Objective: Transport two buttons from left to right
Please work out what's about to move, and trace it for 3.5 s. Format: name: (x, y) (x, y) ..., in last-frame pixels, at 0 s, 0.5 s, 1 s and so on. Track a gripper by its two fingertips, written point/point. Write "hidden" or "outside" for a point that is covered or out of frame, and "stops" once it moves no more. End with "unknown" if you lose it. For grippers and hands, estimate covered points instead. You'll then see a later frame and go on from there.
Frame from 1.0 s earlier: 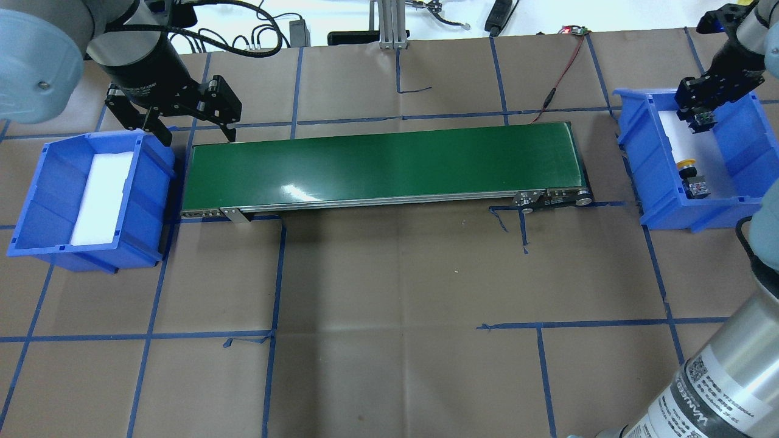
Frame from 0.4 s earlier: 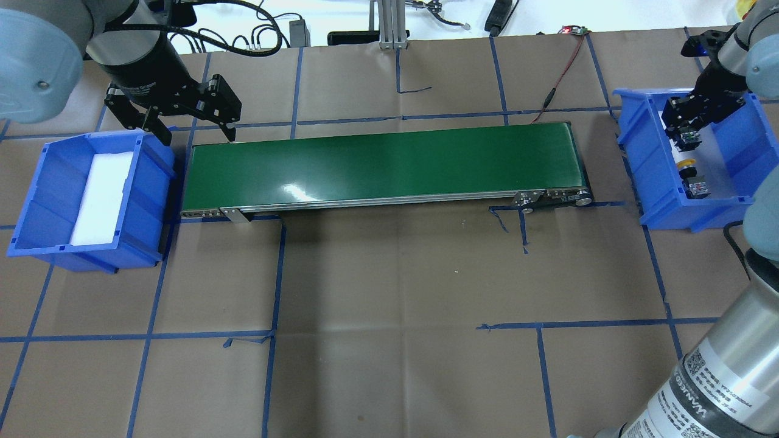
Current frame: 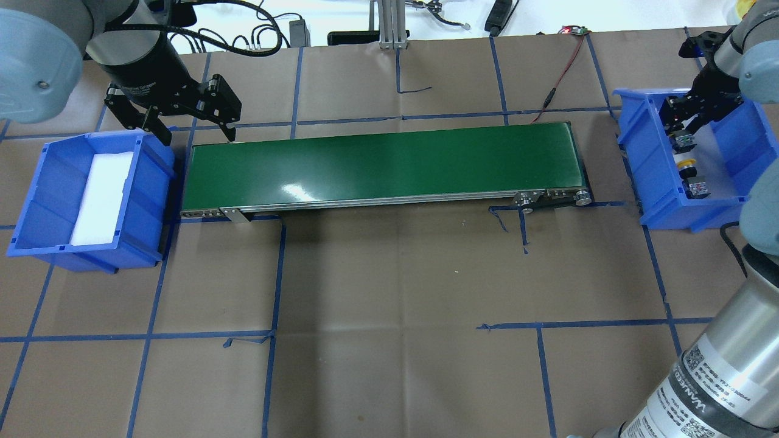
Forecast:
robot's right gripper: (665, 133)/(688, 131) (662, 125)/(701, 122) (683, 93)/(730, 87) (692, 75)/(751, 68) (618, 96)/(685, 98) (530, 120)/(597, 123) (529, 138)/(596, 141) (528, 137)/(595, 140)

